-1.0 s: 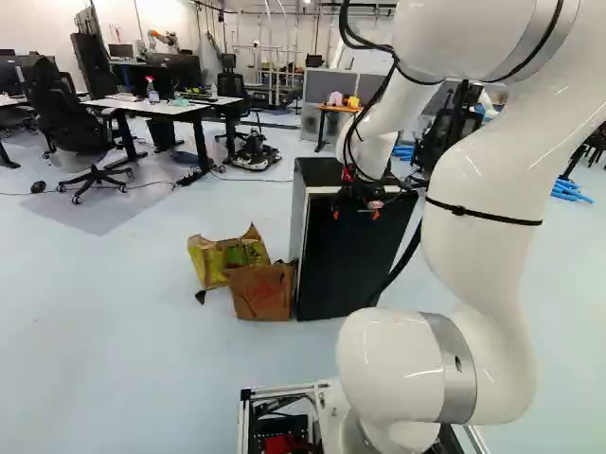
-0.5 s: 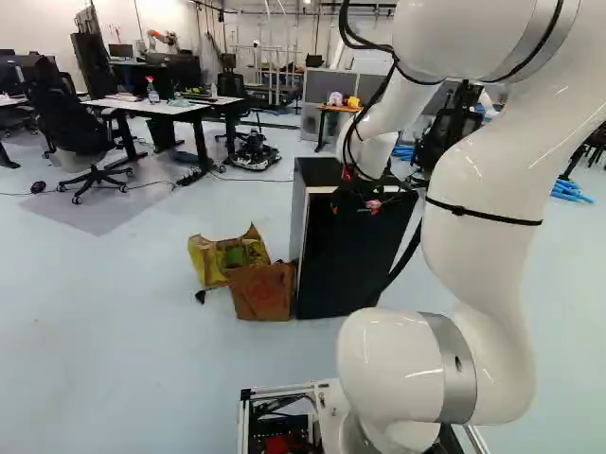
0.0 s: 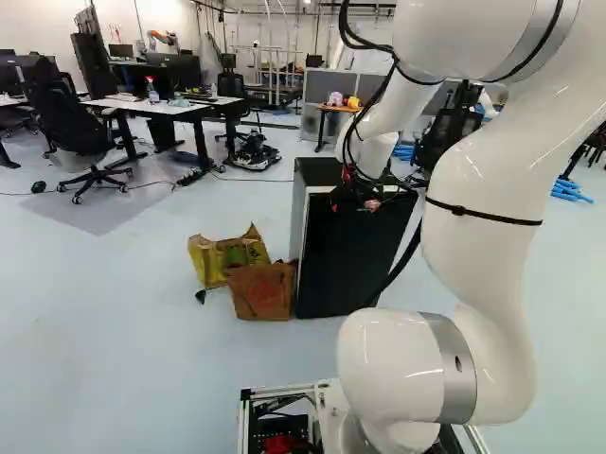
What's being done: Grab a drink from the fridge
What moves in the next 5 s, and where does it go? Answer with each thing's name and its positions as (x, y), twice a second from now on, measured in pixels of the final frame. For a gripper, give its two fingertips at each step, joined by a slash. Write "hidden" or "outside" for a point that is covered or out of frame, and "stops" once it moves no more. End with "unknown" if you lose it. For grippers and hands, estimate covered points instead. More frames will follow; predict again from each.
robot's right gripper: (335, 207)/(369, 209) (336, 211)/(371, 213) (338, 210)/(375, 212) (339, 195)/(376, 198) (340, 176)/(376, 179) (340, 165)/(375, 167) (339, 160)/(373, 162) (335, 163)/(369, 165) (333, 162)/(366, 164) stops

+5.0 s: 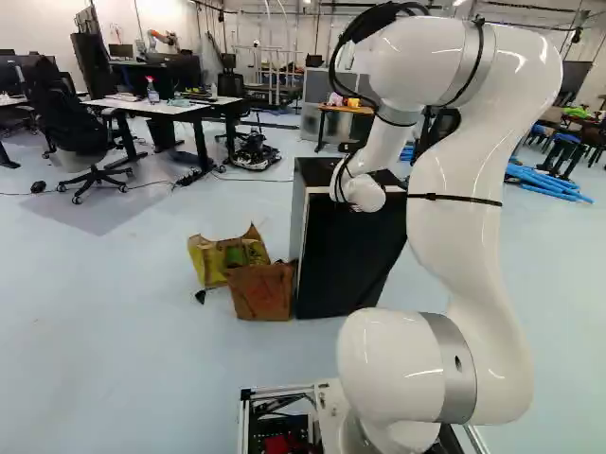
robot's right gripper: (332, 165)/(363, 167) (333, 164)/(364, 166) (340, 164)/(356, 165) (343, 159)/(355, 160) (344, 154)/(356, 154) (343, 154)/(355, 155) (339, 156)/(352, 157) (333, 162)/(347, 163) (327, 176)/(342, 177) (324, 191)/(339, 191) (322, 201)/(338, 201)

